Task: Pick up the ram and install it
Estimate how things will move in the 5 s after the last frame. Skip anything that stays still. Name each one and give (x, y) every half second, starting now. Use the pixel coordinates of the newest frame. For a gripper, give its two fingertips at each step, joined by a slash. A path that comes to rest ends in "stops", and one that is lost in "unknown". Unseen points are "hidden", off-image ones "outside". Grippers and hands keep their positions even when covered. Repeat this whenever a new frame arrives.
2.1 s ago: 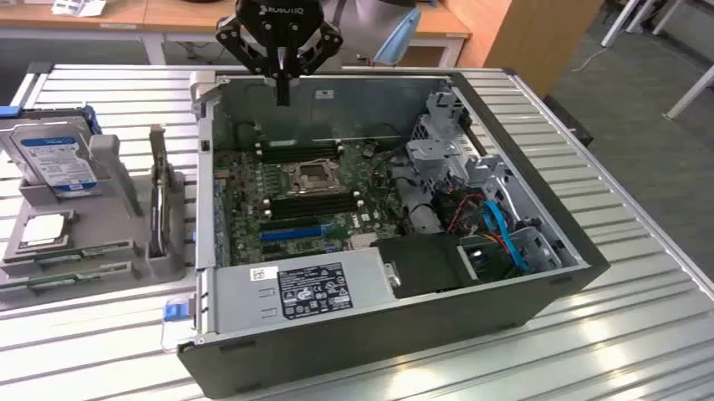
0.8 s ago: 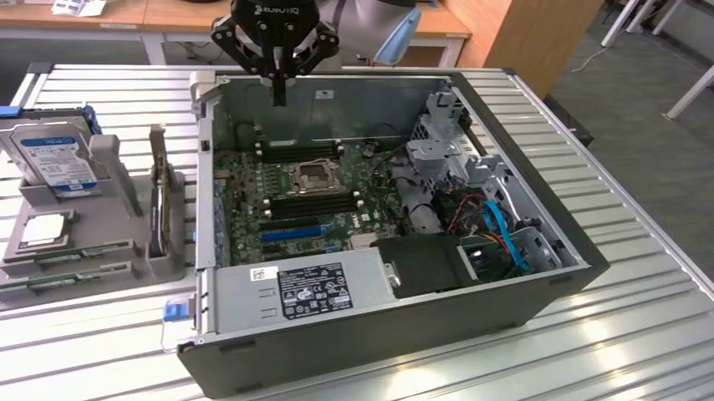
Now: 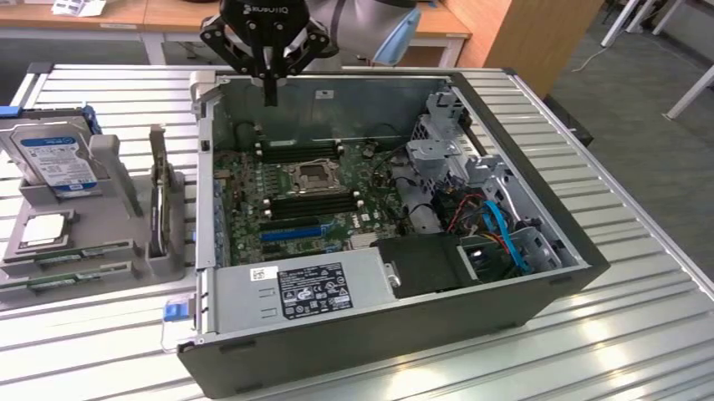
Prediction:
black Robotiq gripper: (268, 106)/(274, 106) (261, 106)/(267, 106) (254, 106)/(260, 106) (247, 107)/(253, 107) (239, 107)/(246, 107) (229, 107)/(236, 107) (219, 108)/(226, 108) (210, 108)/(217, 108) (200, 108)/(208, 108) (190, 109)/(198, 109) (180, 109)/(188, 109)

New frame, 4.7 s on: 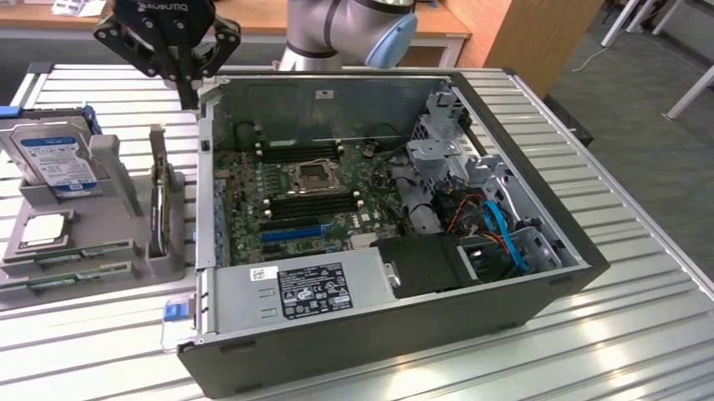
black Robotiq gripper: (186, 109)/(194, 109) (176, 110)/(184, 110) (165, 110)/(174, 110) (153, 111)/(162, 111) (141, 111)/(150, 111) (130, 112)/(140, 112) (118, 113)/(128, 113) (107, 113)/(117, 113) (96, 114)/(106, 114) (87, 115)/(97, 115) (75, 115)/(85, 115)

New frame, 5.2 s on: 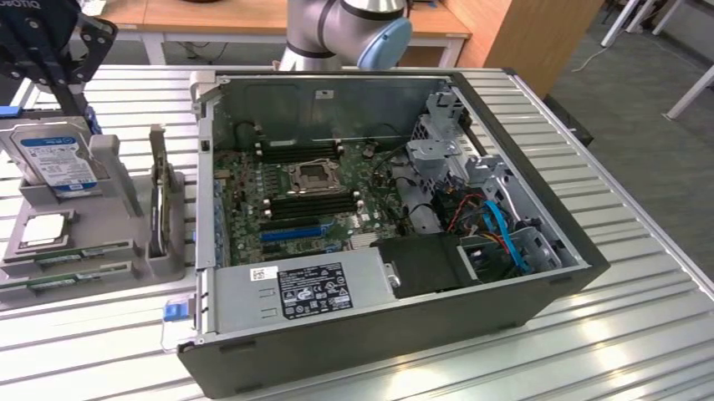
black Robotiq gripper: (70, 116)/(80, 116) (57, 117)/(67, 117) (45, 118)/(55, 118) (30, 119)/(40, 119) (19, 120)/(29, 120) (9, 121)/(19, 121) (2, 122)/(11, 122) (0, 123)/(7, 123) (0, 124)/(7, 124) stops

